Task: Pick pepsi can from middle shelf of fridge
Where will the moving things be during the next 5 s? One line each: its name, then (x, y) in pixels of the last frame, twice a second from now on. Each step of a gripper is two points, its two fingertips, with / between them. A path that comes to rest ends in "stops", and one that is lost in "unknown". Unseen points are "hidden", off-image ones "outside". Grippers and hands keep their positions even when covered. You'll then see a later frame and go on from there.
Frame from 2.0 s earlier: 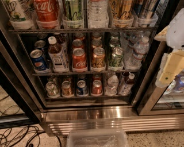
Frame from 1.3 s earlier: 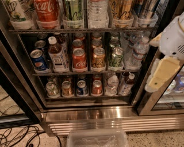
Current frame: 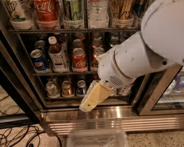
robot gripper: (82, 110)/(97, 58) (72, 115)/(89, 65) (60, 115)/(76, 69) (50, 110)/(68, 68) (45, 106)/(66, 66) (38, 108)/(61, 68) (31, 112)/(57, 72) (21, 112)/(52, 75) (14, 108)/(48, 74) (12, 101)/(48, 72) (18, 92)/(56, 69)

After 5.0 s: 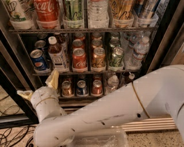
robot gripper: (18, 92)/(56, 69) (20, 87)/(58, 68) (19, 86)/(58, 65) (19, 81)/(53, 63) (24, 75)/(47, 64) (27, 71)/(43, 64) (26, 69)/(44, 62) (25, 67)/(44, 60) (26, 66)/(45, 59) (27, 64)/(46, 58) (29, 63)/(47, 57)

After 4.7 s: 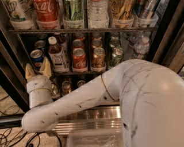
blue Pepsi can: (40, 61) (40, 61) (40, 61) (39, 61) (39, 61) (37, 59) (34, 58) (34, 59) (39, 65) (44, 71) (50, 71)
robot gripper: (28, 64)/(46, 57) (29, 63)/(47, 57) (30, 62)/(47, 56) (30, 62)/(47, 56) (31, 62)/(47, 57) (28, 60)/(45, 55) (26, 59)/(43, 52) (25, 59)/(43, 53) (29, 66)/(48, 58) (33, 72)/(52, 64) (39, 71)/(59, 63)

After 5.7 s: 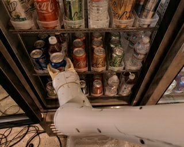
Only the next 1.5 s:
blue Pepsi can: (59, 66) (62, 64) (60, 65) (56, 70)
robot gripper: (49, 65)/(68, 58) (51, 63)/(70, 56) (48, 65)/(67, 58) (44, 71)/(63, 62)

